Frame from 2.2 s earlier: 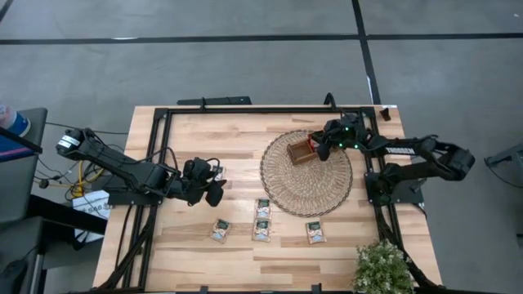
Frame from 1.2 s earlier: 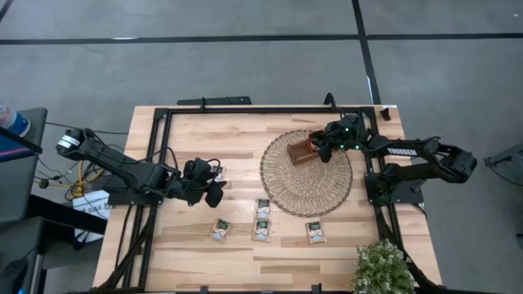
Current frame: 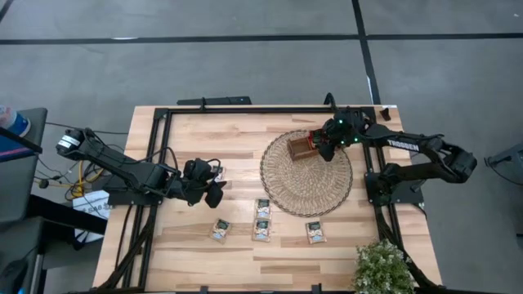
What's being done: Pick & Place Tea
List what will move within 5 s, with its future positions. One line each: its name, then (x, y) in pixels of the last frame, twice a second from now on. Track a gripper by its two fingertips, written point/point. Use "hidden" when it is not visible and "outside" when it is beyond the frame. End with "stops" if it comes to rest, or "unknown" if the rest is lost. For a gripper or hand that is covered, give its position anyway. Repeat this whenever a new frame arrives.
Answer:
robot's left gripper: (220, 175)/(227, 183) (220, 176)/(227, 184) (222, 179)/(228, 187) (222, 186)/(228, 194) (224, 185)/(229, 193) (229, 180)/(234, 190) (226, 174)/(232, 182) (205, 174)/(215, 175) (210, 171)/(219, 172) (213, 167)/(222, 168) (204, 170)/(214, 170)
robot's right gripper: (315, 146)/(319, 139) (324, 141)/(329, 134) (316, 156)/(318, 149) (318, 193)/(318, 187) (323, 215)/(324, 211) (322, 216)/(323, 212) (322, 216)/(323, 212) (316, 213)/(317, 209) (315, 210)/(316, 205) (315, 210)/(316, 205) (311, 200)/(312, 195)

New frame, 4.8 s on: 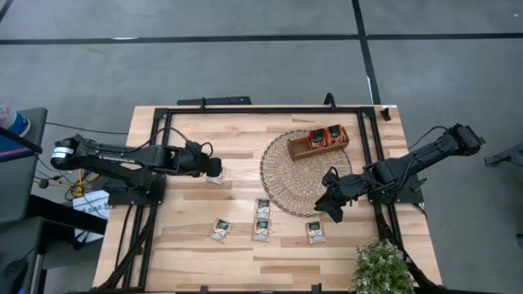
beige tea bag: (217, 174) (217, 174) (217, 174) (217, 174) (216, 173) (216, 172) hidden hidden hidden (228, 166) (228, 167)
robot's left gripper: (208, 168)/(217, 168) (207, 170)/(217, 171) (209, 174)/(219, 175) (210, 171)/(222, 172) (211, 176)/(225, 177) (211, 176)/(220, 177) (221, 168)/(226, 170) (231, 163)/(235, 165) (226, 170)/(231, 172) (224, 168)/(236, 171) (224, 171)/(238, 174)
robot's right gripper: (315, 209)/(315, 205) (312, 187)/(313, 182) (325, 173)/(326, 167) (326, 173)/(327, 167) (326, 173)/(327, 167) (326, 173)/(327, 167) (325, 170)/(325, 164) stops

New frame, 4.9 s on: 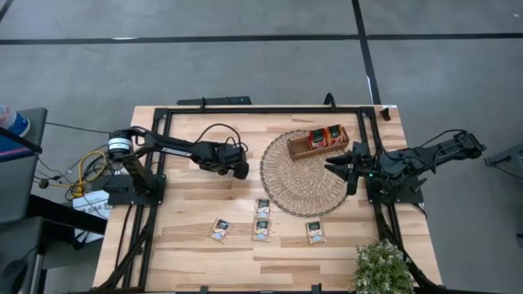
beige tea bag: (228, 167) hidden hidden hidden (264, 145) (267, 143) (266, 140) (266, 140) (267, 140) (267, 140) (265, 133)
robot's left gripper: (224, 169)/(238, 173) (223, 171)/(234, 174) (229, 171)/(231, 172) (241, 162)/(242, 163) (262, 141)/(263, 143) (265, 138)/(266, 139) (262, 136)/(263, 137) (262, 136)/(263, 138) (264, 137)/(265, 138) (264, 138)/(265, 139) (251, 126)/(256, 133)
robot's right gripper: (325, 166)/(326, 161) (325, 166)/(326, 161) (325, 166)/(326, 161) (322, 167)/(323, 163) (303, 161)/(305, 156) (288, 143)/(288, 143) (268, 141)/(269, 141) (267, 137)/(268, 137) stops

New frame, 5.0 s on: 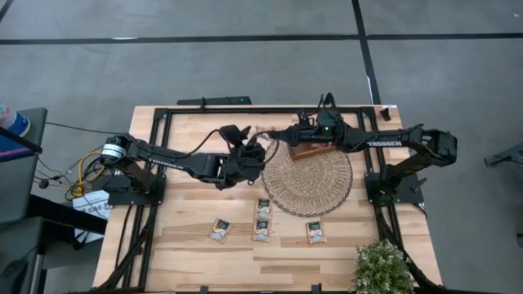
beige tea bag: (265, 133) (285, 134) (305, 136) hidden hidden hidden hidden hidden (299, 142) stops
robot's left gripper: (251, 126)/(256, 133) (238, 133)/(243, 141) (243, 160)/(248, 169) (244, 167)/(249, 176) stops
robot's right gripper: (270, 134)/(270, 134) (289, 132)/(289, 132) (305, 136)/(305, 136) (302, 135)/(302, 135) (302, 139)/(302, 139) (299, 140)/(299, 140) (300, 142)/(300, 142) (300, 140)/(300, 139) (300, 137)/(296, 132) (304, 124)/(300, 118) (314, 165)/(312, 159)

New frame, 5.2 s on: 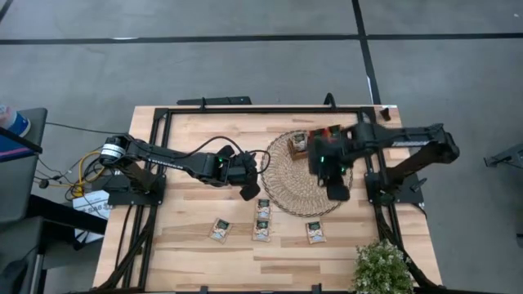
beige tea bag: (315, 232) (315, 232) (315, 232) (315, 232) (315, 232) (317, 234) (320, 235) (324, 232) (324, 226) hidden (322, 172)
robot's left gripper: (247, 165)/(253, 174) (254, 165)/(258, 174) (254, 174)/(258, 183) (254, 173)/(259, 182) (255, 173)/(259, 182) (255, 175)/(258, 184) (255, 176)/(259, 185) stops
robot's right gripper: (322, 186)/(321, 179) (322, 222)/(323, 217) (317, 227)/(321, 223) (317, 233)/(325, 227) (311, 230)/(324, 223) (311, 233)/(324, 226) (312, 235)/(325, 228) (316, 233)/(323, 228) (322, 225)/(324, 223) (322, 225)/(323, 225) (311, 174)/(312, 174)

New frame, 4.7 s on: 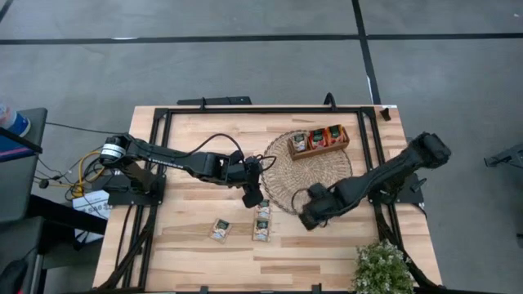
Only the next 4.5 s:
beige tea bag: hidden (322, 172) (314, 160) (307, 148) (299, 136) (299, 139) stops
robot's left gripper: (257, 175)/(261, 184) (260, 175)/(264, 184) (260, 175)/(264, 184) (261, 175)/(265, 184) (261, 175)/(265, 184) (262, 175)/(266, 184) (263, 174)/(268, 183) (265, 174)/(269, 183) (265, 175)/(269, 184) (238, 172)/(243, 180)
robot's right gripper: (318, 215)/(318, 215) (312, 154)/(313, 154) (299, 139)/(299, 139) (299, 133)/(299, 133) (296, 137)/(296, 137) (295, 139)/(295, 139) (297, 144)/(298, 142) (299, 144)/(302, 139) (300, 145)/(303, 140) (304, 194)/(304, 189)

